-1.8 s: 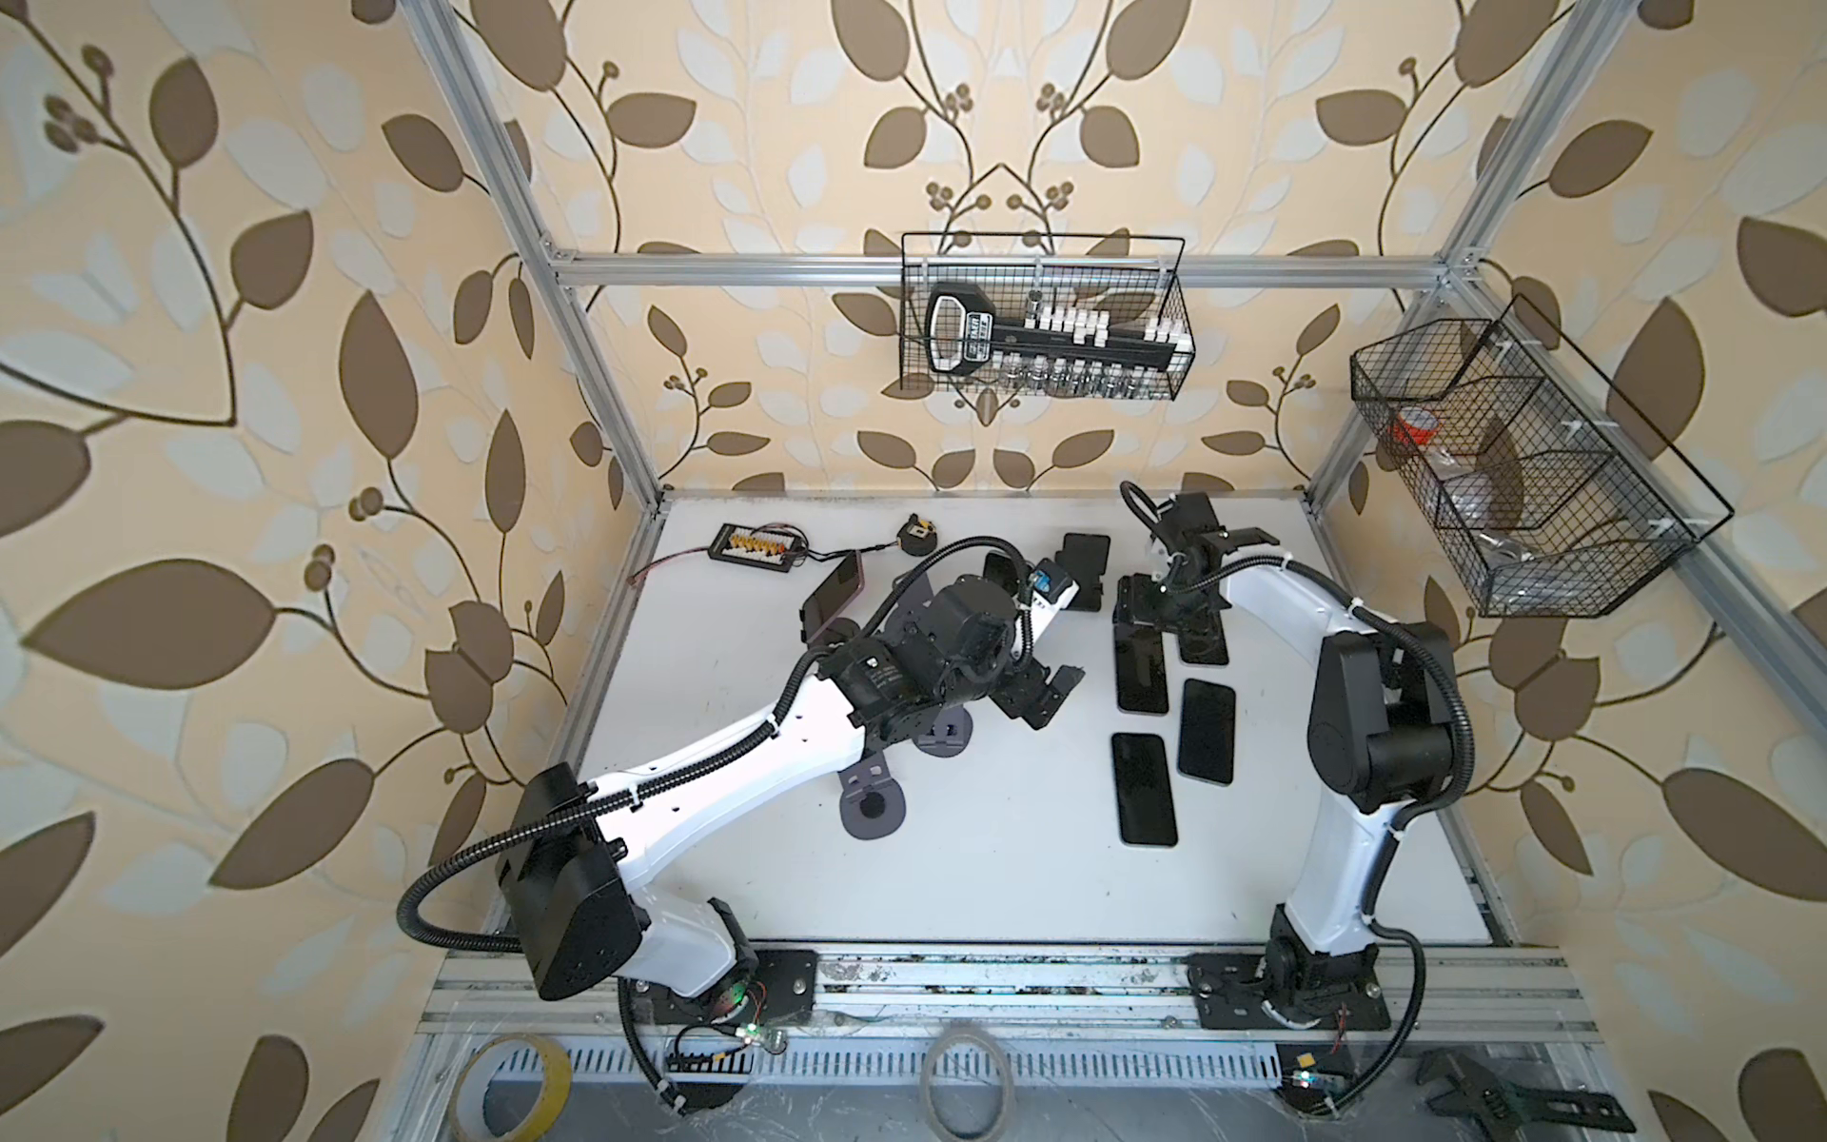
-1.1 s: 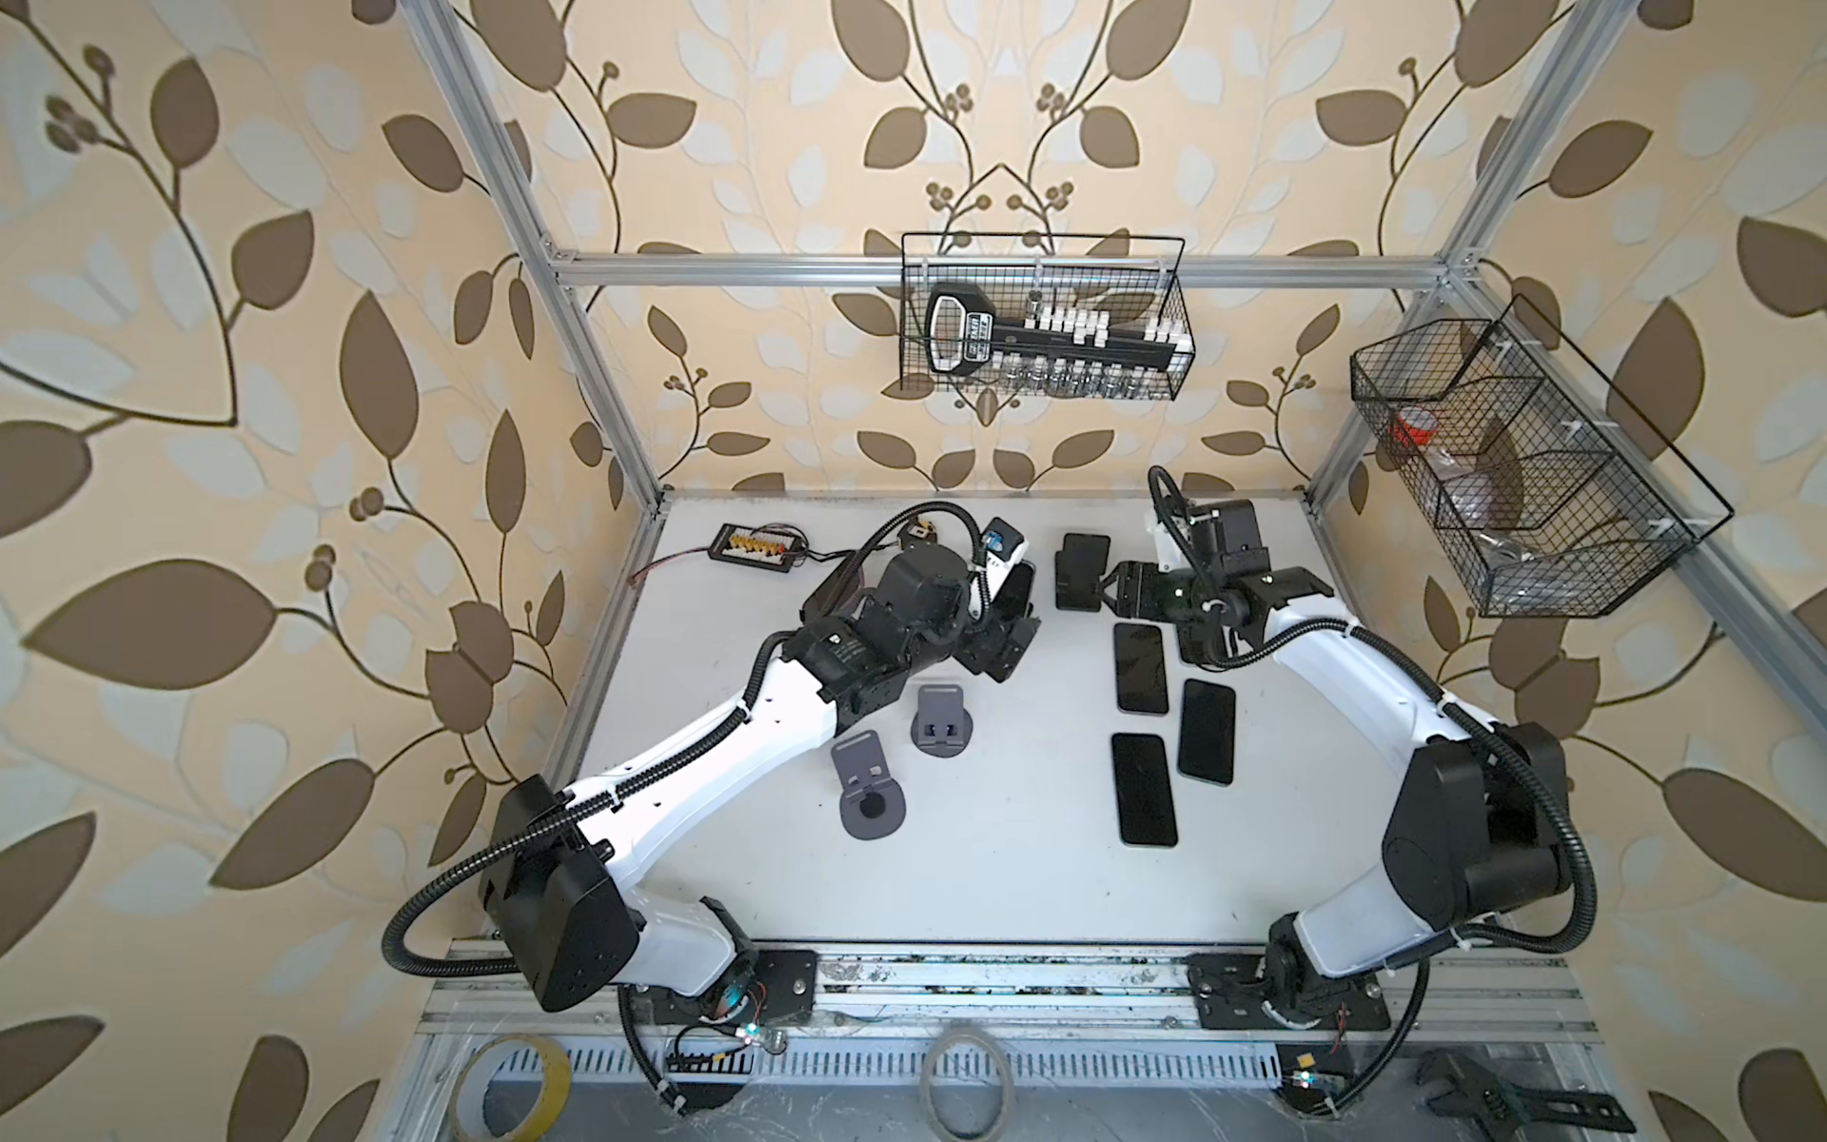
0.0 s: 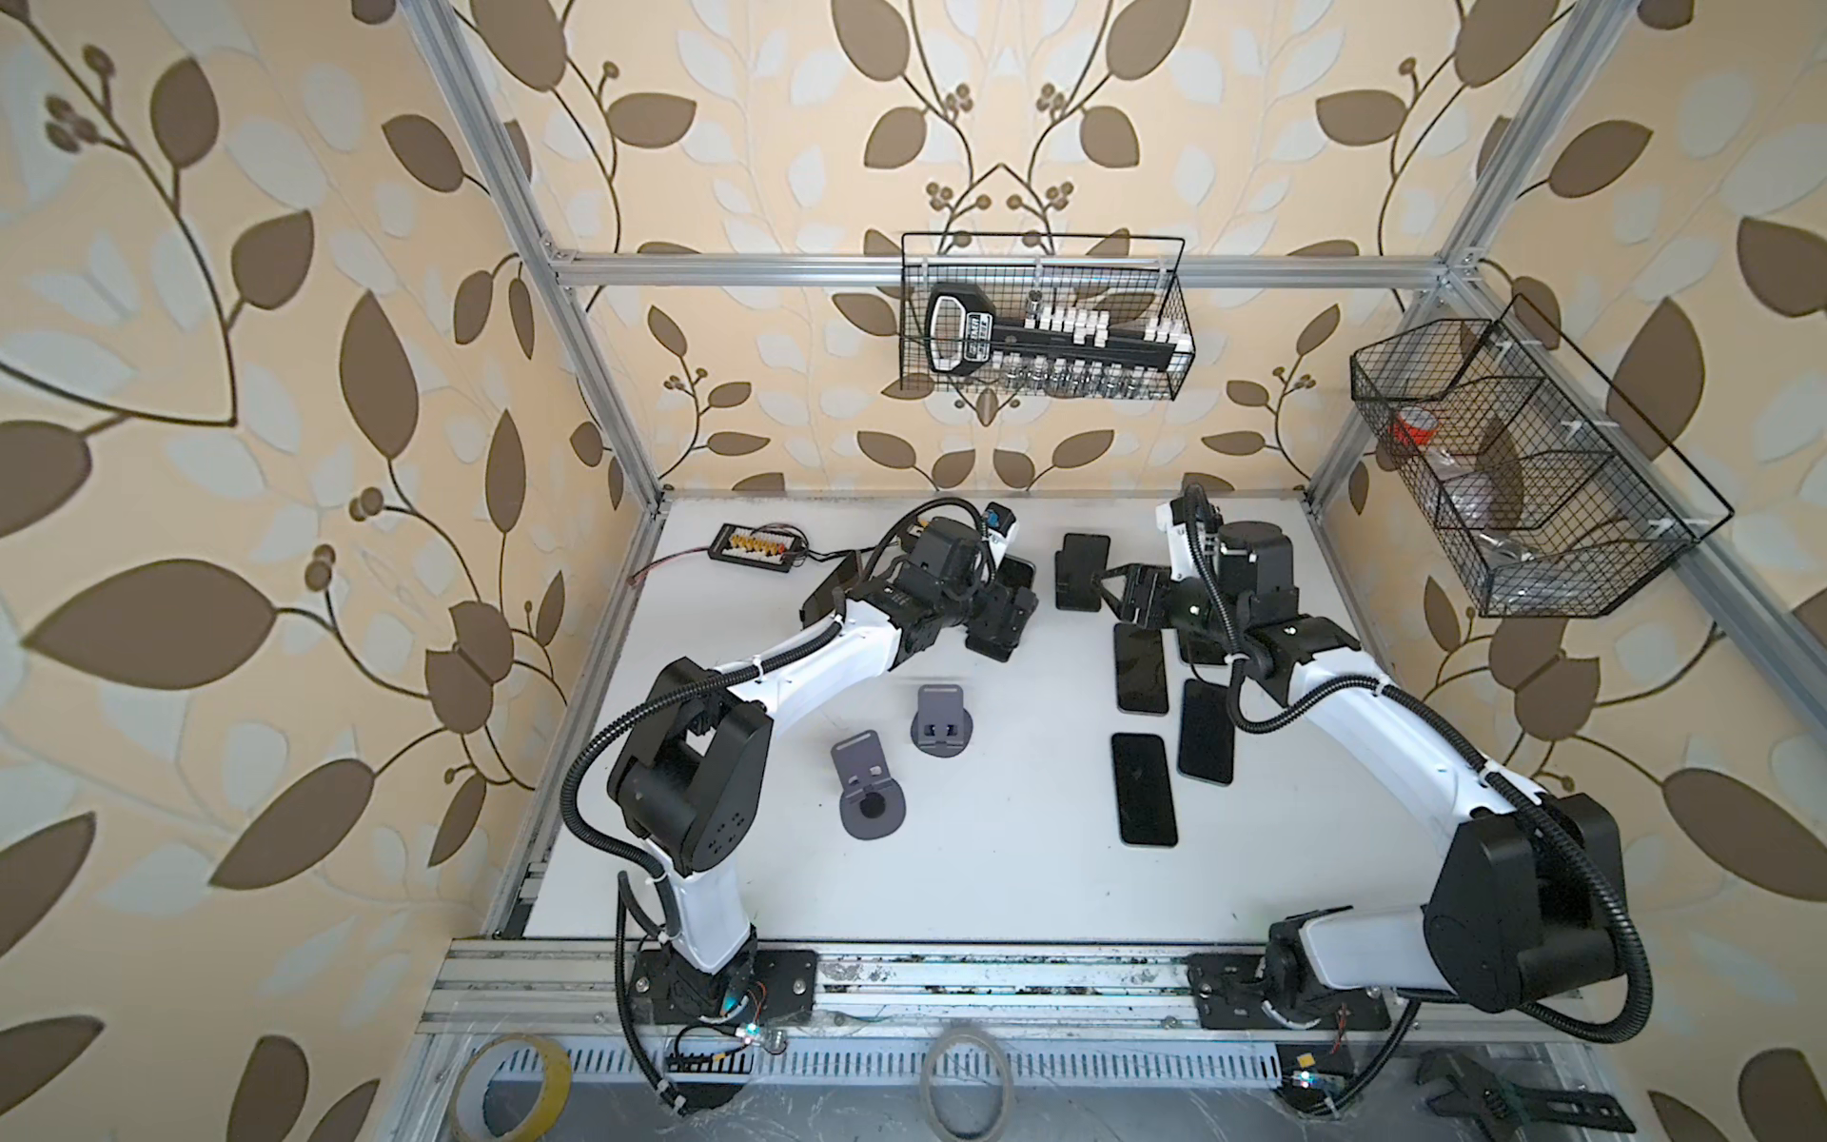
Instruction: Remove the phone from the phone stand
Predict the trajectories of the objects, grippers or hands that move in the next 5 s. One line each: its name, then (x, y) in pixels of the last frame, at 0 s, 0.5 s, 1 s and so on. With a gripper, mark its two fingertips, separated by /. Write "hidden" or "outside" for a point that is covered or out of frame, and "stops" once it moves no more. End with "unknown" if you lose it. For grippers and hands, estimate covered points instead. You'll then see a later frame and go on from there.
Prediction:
robot's left gripper: (974, 573)/(1033, 603) (971, 568)/(1028, 594) (975, 572)/(1031, 596) (979, 572)/(1033, 595) (981, 571)/(1034, 592) (981, 567)/(1033, 586) (988, 566)/(1032, 582) (988, 566)/(1031, 582) (989, 567)/(1032, 582) (989, 564)/(1032, 580) (988, 550)/(1033, 565)
robot's right gripper: (1093, 579)/(1130, 581) (1083, 588)/(1116, 590) (1070, 614)/(1106, 618) (1064, 621)/(1099, 626) stops

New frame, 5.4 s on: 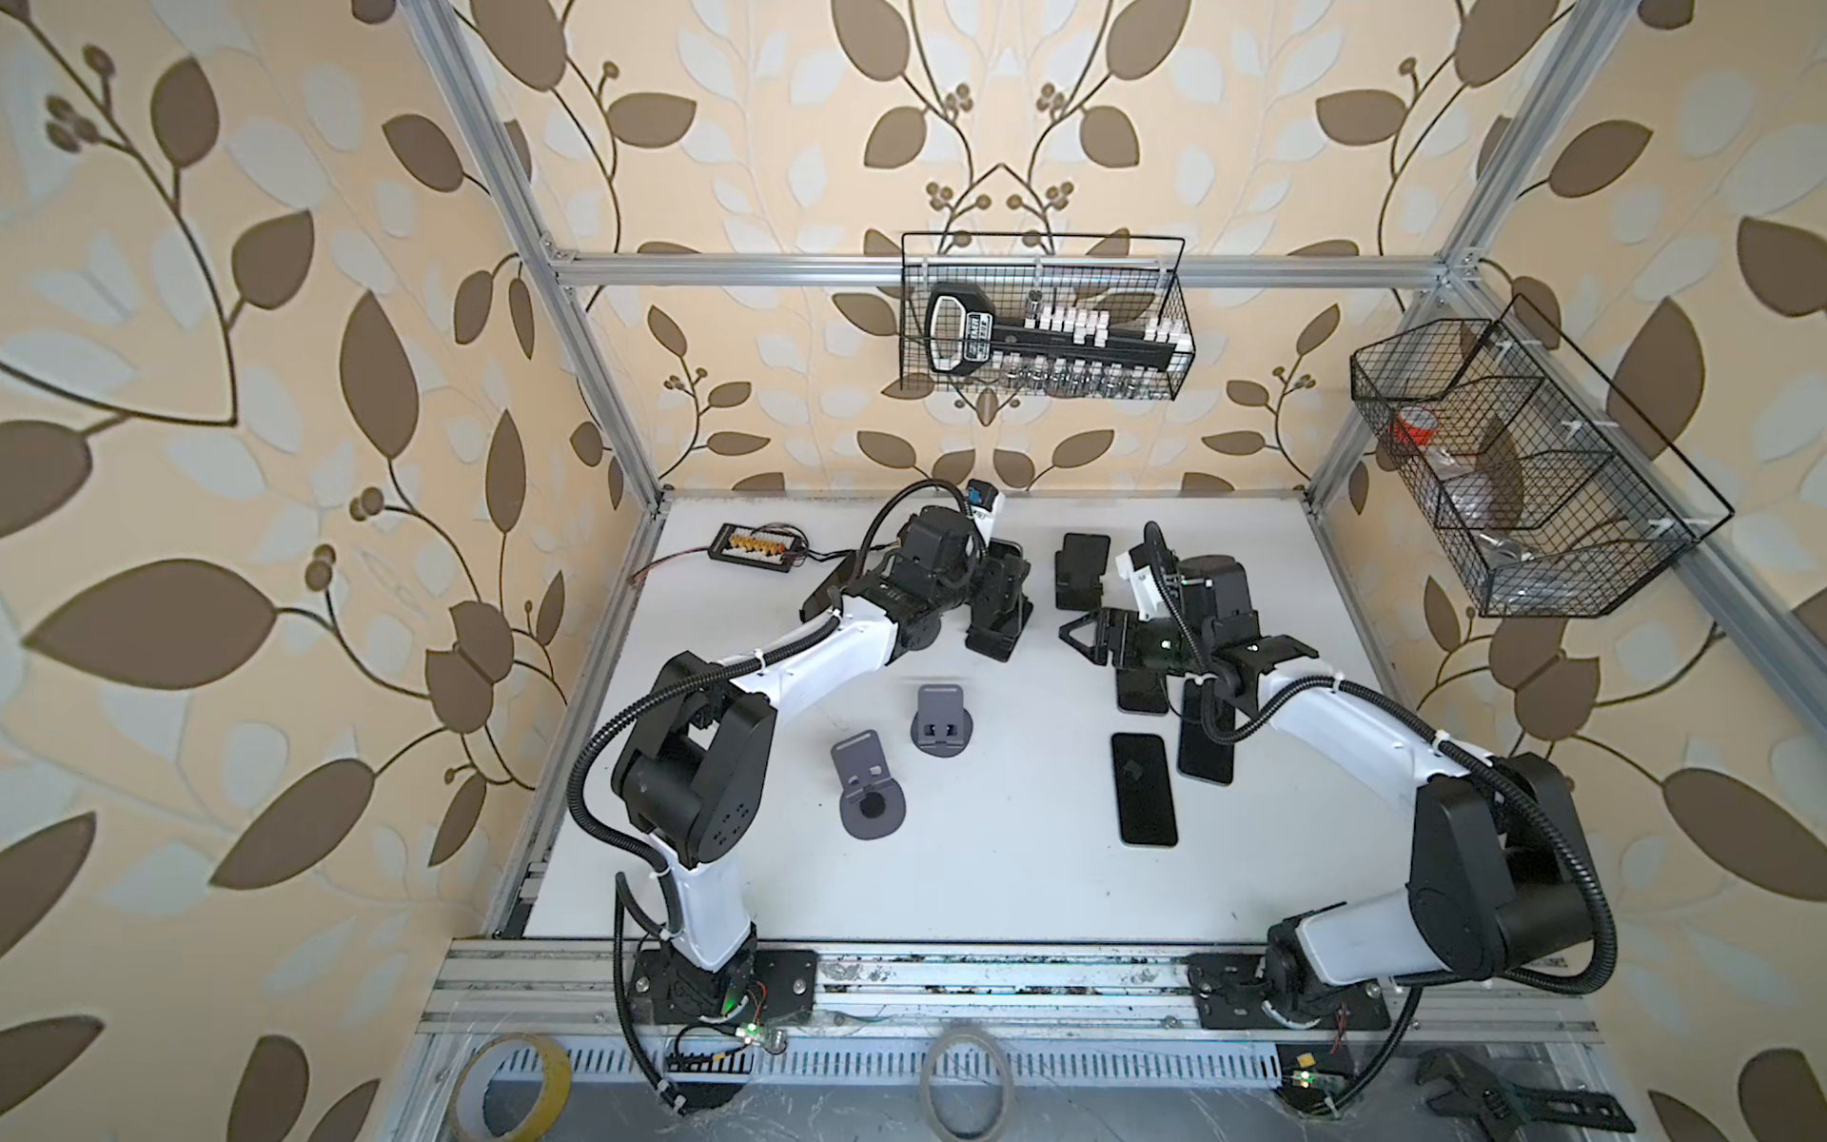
black smartphone: (996, 580) (982, 568) (985, 602) (999, 634) (1005, 637) (1024, 645) (1036, 652) (1048, 657) (1049, 668) stops
robot's left gripper: (981, 552)/(1026, 567) (967, 537)/(1015, 553) (971, 564)/(1021, 583) (981, 590)/(1031, 612) (987, 592)/(1038, 615) (1015, 591)/(1065, 616) (1023, 602)/(1074, 626) (1034, 609)/(1084, 630) (1034, 625)/(1084, 642) (1042, 629)/(1092, 645) (1049, 636)/(1098, 649)
robot's right gripper: (1061, 633)/(1095, 637) (1061, 628)/(1096, 632) (1066, 629)/(1103, 634) (1069, 630)/(1107, 634) (1075, 628)/(1114, 632) (1084, 643)/(1123, 648) (1088, 654)/(1127, 659) (1093, 661)/(1133, 666) (1105, 690)/(1145, 700) (1117, 701)/(1157, 710) (1117, 716)/(1158, 725)

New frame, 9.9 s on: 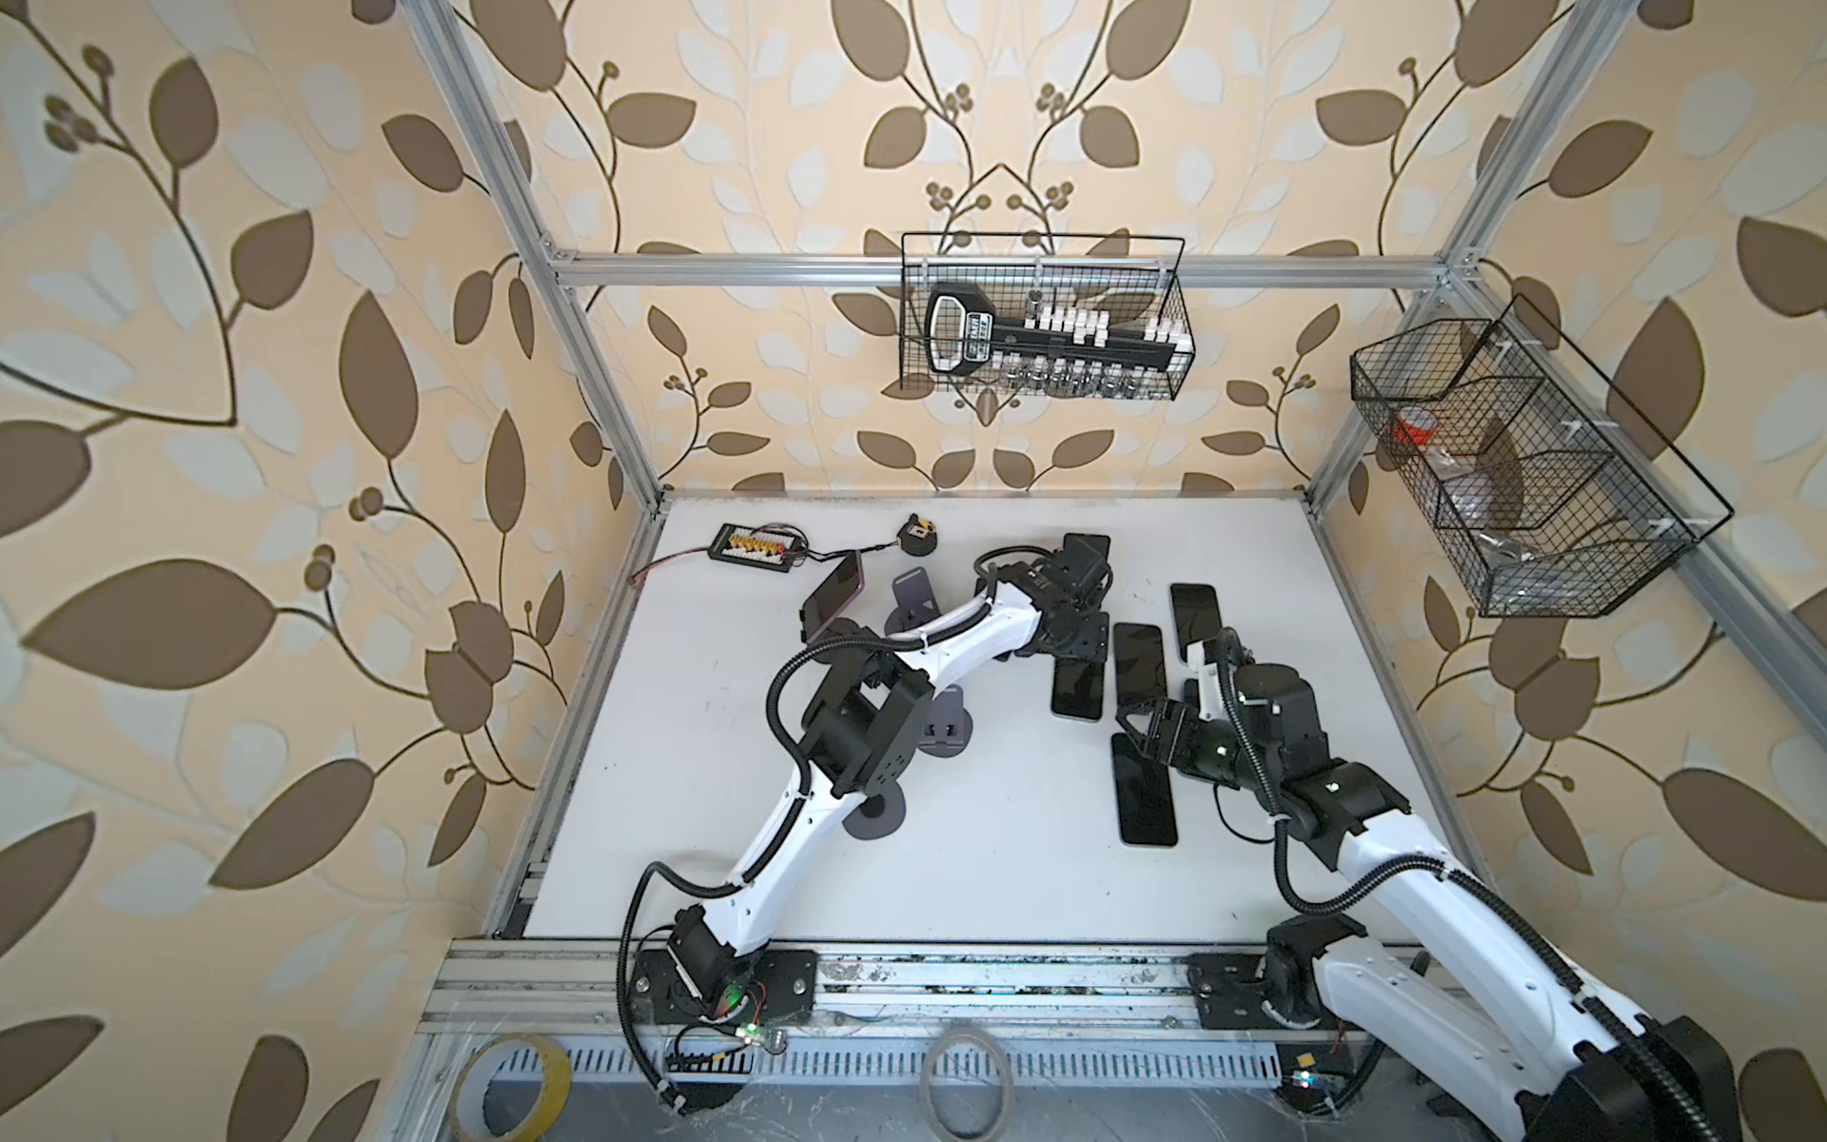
robot's left gripper: (1043, 643)/(1097, 645) (1060, 590)/(1118, 595) (1032, 572)/(1092, 590) (909, 528)/(971, 552) (809, 517)/(873, 551) (762, 553)/(811, 548) (768, 592)/(781, 581) (780, 602)/(790, 593) (790, 603)/(796, 598) stops
robot's right gripper: (1118, 716)/(1157, 727) (1130, 679)/(1166, 690) (1115, 647)/(1148, 657) (1009, 612)/(1043, 610) (929, 603)/(960, 596) (898, 621)/(928, 614) (898, 639)/(927, 631) stops

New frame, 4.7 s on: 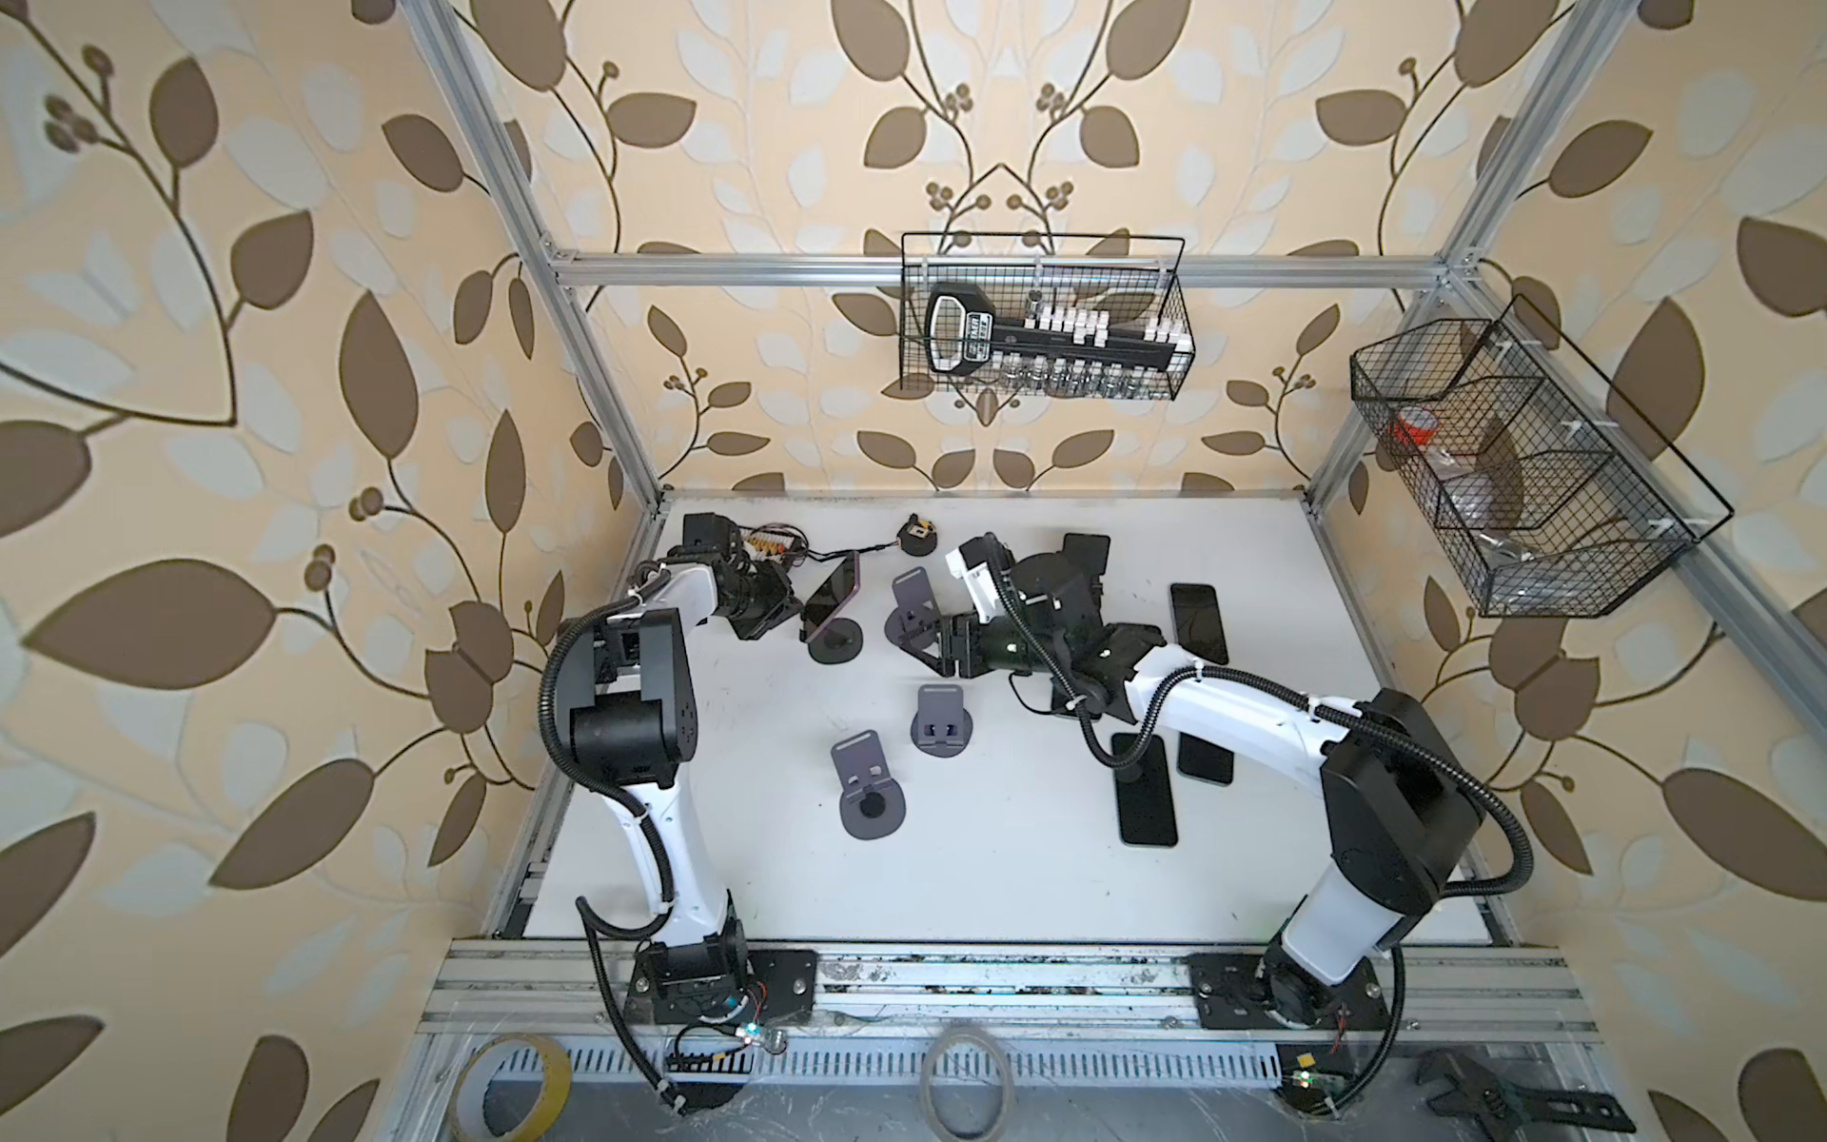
robot's left gripper: (799, 608)/(801, 606) (797, 616)/(799, 614) (791, 643)/(797, 637) (781, 632)/(795, 617) (751, 568)/(802, 555) (770, 560)/(825, 580) (780, 567)/(832, 591) (797, 567)/(847, 594) (814, 573)/(864, 605) stops
robot's right gripper: (902, 642)/(930, 635) (902, 645)/(931, 638) (900, 653)/(929, 646) (898, 657)/(926, 649) (890, 647)/(920, 639) (873, 638)/(909, 630) stops

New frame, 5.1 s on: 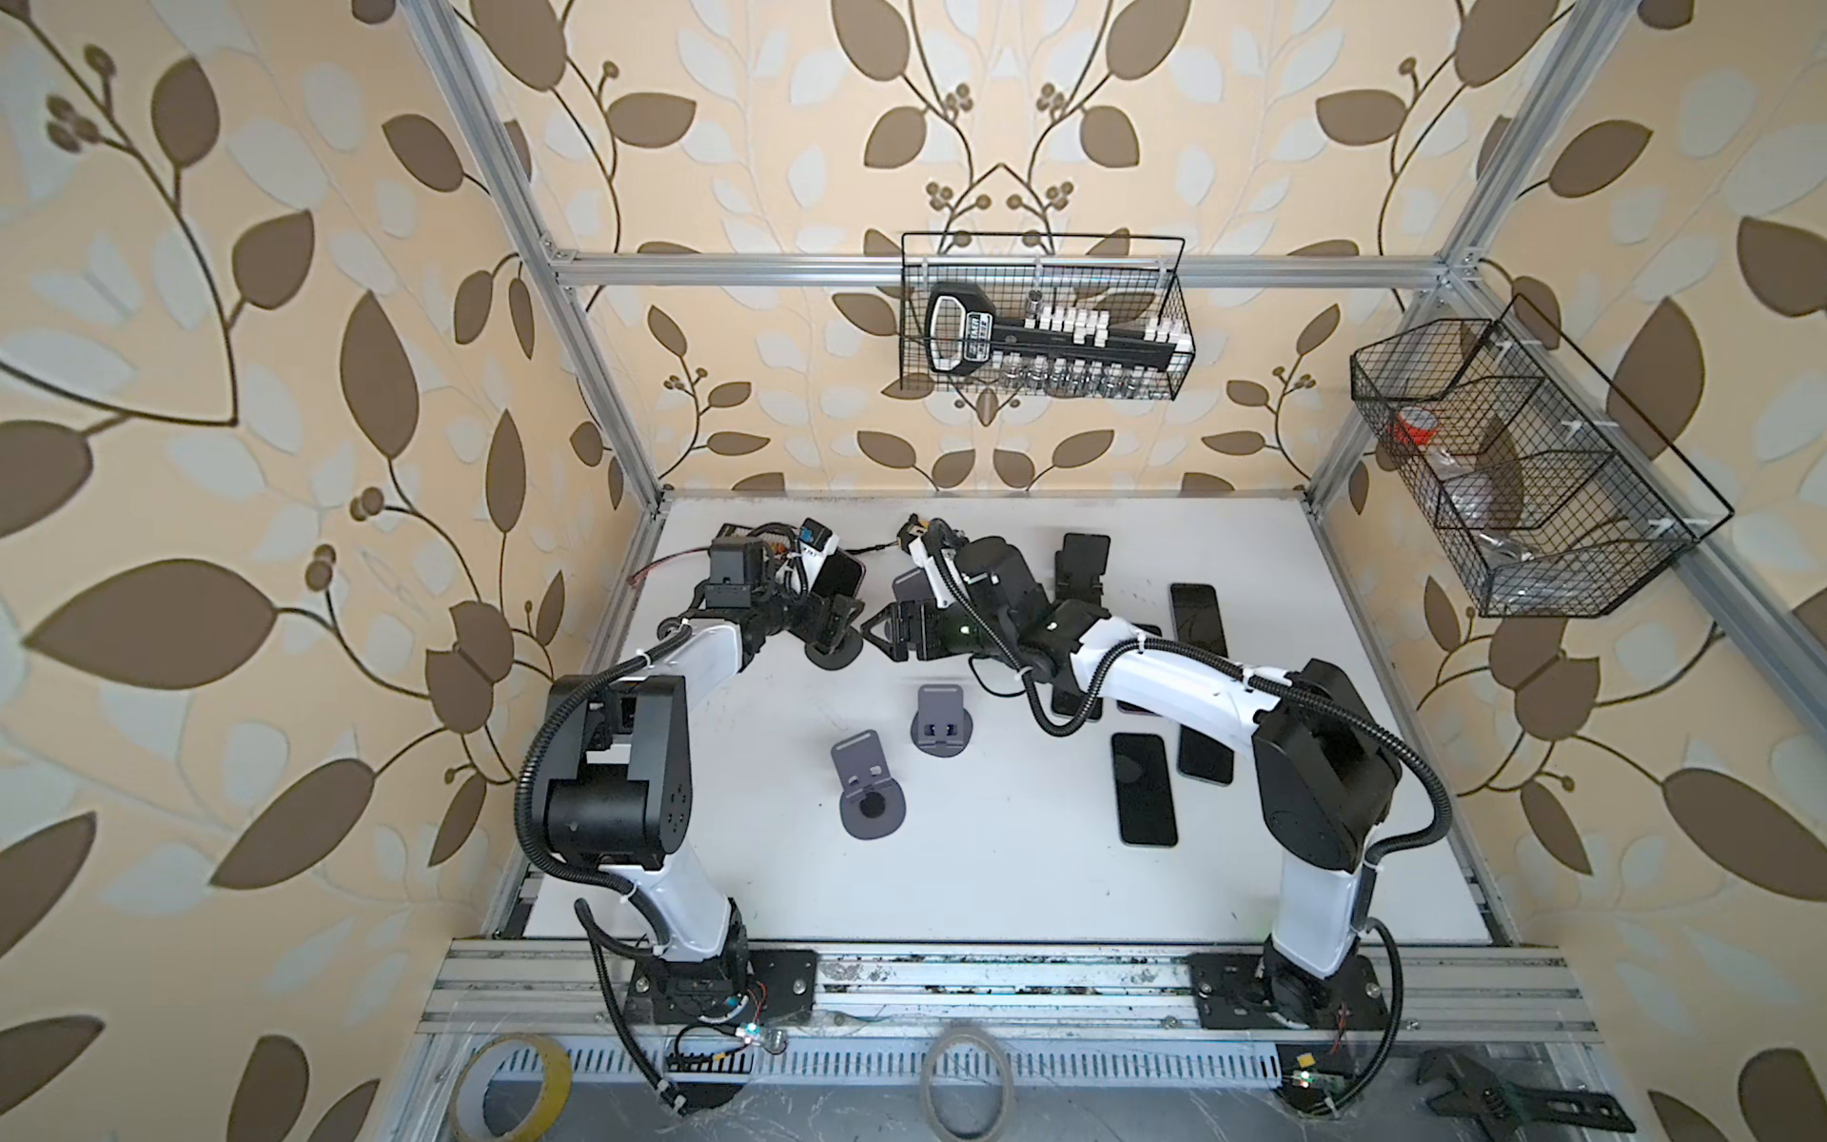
robot's left gripper: (816, 580)/(862, 607) (819, 579)/(860, 604) (818, 582)/(857, 605) (820, 582)/(856, 603) (818, 582)/(854, 602) (816, 581)/(853, 599) (814, 577)/(852, 594) (794, 571)/(837, 581) stops

